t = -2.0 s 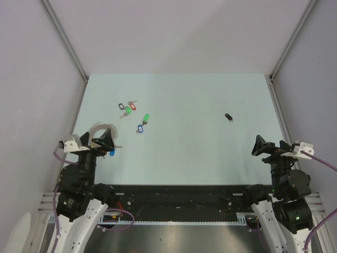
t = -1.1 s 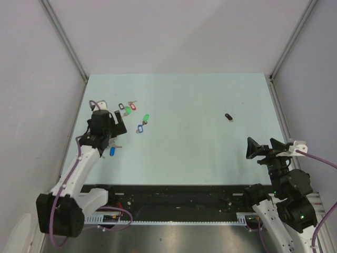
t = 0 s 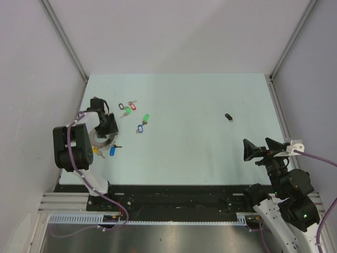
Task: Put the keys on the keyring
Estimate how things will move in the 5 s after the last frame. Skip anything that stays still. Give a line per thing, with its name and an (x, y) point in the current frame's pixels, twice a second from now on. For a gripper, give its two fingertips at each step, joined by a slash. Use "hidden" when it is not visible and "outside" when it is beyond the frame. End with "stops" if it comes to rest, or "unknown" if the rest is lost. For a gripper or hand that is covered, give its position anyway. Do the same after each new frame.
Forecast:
large metal keyring with yellow and blue tagged keys: (103, 136) (120, 142) (144, 149) (176, 149) (180, 151) (179, 151) (177, 151) stops
robot's left gripper: (107, 137)/(117, 134) (131, 140)/(137, 140) (153, 153)/(158, 154) (187, 153)/(190, 155) (177, 153)/(185, 162) (151, 130)/(167, 138) (127, 136)/(145, 140) stops
robot's right gripper: (245, 139)/(266, 137) (244, 139)/(265, 137) (245, 139)/(266, 138) (246, 137)/(268, 137) (224, 135)/(242, 133) (197, 154)/(212, 149) (189, 164)/(196, 159) (187, 159)/(189, 157) (188, 153)/(193, 150) (184, 155)/(187, 153) (187, 151)/(187, 151)

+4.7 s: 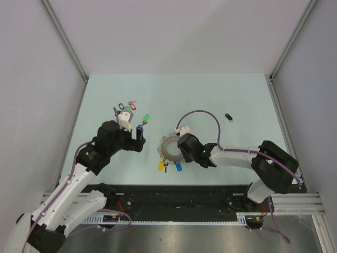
robot's right gripper: (186, 154)/(186, 154) (190, 151)/(191, 151) (190, 156)/(195, 154) (191, 160)/(195, 159) (189, 159)/(192, 158) (189, 158)/(191, 158) (190, 158)/(193, 158) (189, 158)/(192, 157) (187, 159)/(190, 158) (184, 159)/(187, 158) (187, 161)/(189, 160)

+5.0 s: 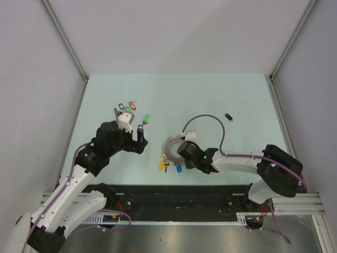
large metal keyring with yellow and blue tagged keys: (177, 150) (178, 150) (179, 150) (180, 150) (184, 151) (187, 156) (184, 159) (183, 154) (182, 156) (183, 152) (183, 152)
robot's left gripper: (130, 136)/(147, 141) (130, 136)/(147, 141) (130, 136)/(147, 141) (135, 134)/(150, 142) (158, 123)/(167, 138) (172, 127)/(175, 142) (179, 140)/(179, 148) (181, 145)/(181, 151) (182, 148)/(182, 151) stops
robot's right gripper: (187, 161)/(189, 160) (186, 162)/(190, 161) (188, 162)/(190, 162) (190, 159)/(190, 159) (187, 146)/(187, 146) (185, 145)/(185, 145) (183, 148)/(183, 148) (182, 148)/(182, 148) (182, 149)/(182, 149) (182, 149)/(182, 149) (187, 144)/(188, 137)

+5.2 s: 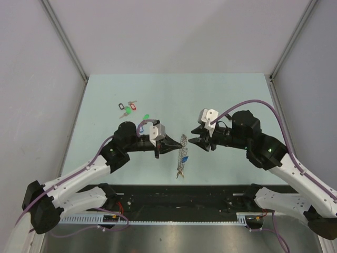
large metal keyring with yellow and blue tagged keys: (183, 152) (183, 148) (185, 145) (184, 143) (184, 143) (184, 145) (184, 145) (186, 149) stops
robot's left gripper: (182, 146)/(182, 146) (183, 140)/(183, 140) (183, 138)/(183, 138) (183, 138)/(183, 138) (184, 139)/(184, 139) (184, 139)/(184, 139) (185, 141)/(185, 141) (183, 138)/(184, 144) (182, 137)/(183, 146) (184, 141)/(184, 148) (185, 143)/(185, 147)
robot's right gripper: (189, 140)/(191, 132) (187, 143)/(191, 135) (186, 148)/(191, 136) (190, 139)/(193, 132) (187, 140)/(189, 133) (186, 141)/(187, 135) (186, 139)/(186, 139) (188, 141)/(188, 141) (190, 142)/(190, 142) (188, 144)/(188, 144) (187, 144)/(187, 144)

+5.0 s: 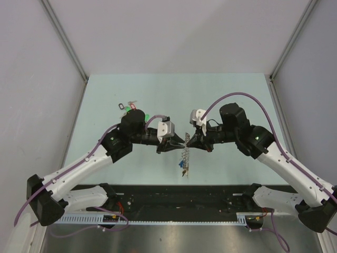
large metal keyring with yellow and blue tagged keys: (186, 151) (185, 151) (178, 148) (172, 146) (165, 144) (164, 144) (162, 143) (161, 140) (158, 138) (154, 136) (151, 135)
key with black tag: hidden hidden hidden hidden (228, 117) (228, 117) (230, 123) (226, 137) (209, 148) (205, 152) hidden
robot's left gripper: (185, 143)/(185, 147) (185, 145)/(185, 145) (181, 144)/(181, 144) (171, 140)/(171, 140) (165, 137)/(165, 137) (163, 136)/(163, 136) (162, 136)/(162, 136) (159, 133)/(159, 133) (155, 131)/(155, 131) (152, 129)/(152, 129) (149, 127)/(149, 127)
robot's right gripper: (187, 144)/(187, 144) (187, 145)/(187, 145) (191, 136)/(196, 126) (214, 118)/(224, 115) (229, 121)/(237, 121) (229, 119)/(234, 118) (233, 119)/(233, 119) (224, 139)/(224, 139) (201, 144)/(206, 146) (206, 151)/(209, 150) (201, 154)/(203, 154)

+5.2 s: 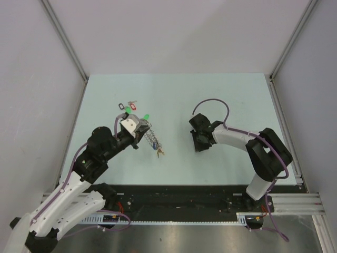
key with black tag: hidden (203, 148) (203, 148) (203, 148) (202, 148) (201, 152) (199, 153) (199, 153) (199, 153) (199, 152) (187, 138)
robot's right gripper: (197, 150)/(199, 150) (195, 142)/(199, 140) (197, 140)/(199, 136) (203, 140)/(204, 138) (205, 143)/(207, 141) (204, 155)/(206, 152) (199, 147)/(202, 145) (198, 145)/(201, 144) (199, 146)/(201, 145) (200, 146)/(200, 146) (188, 129)/(188, 129)

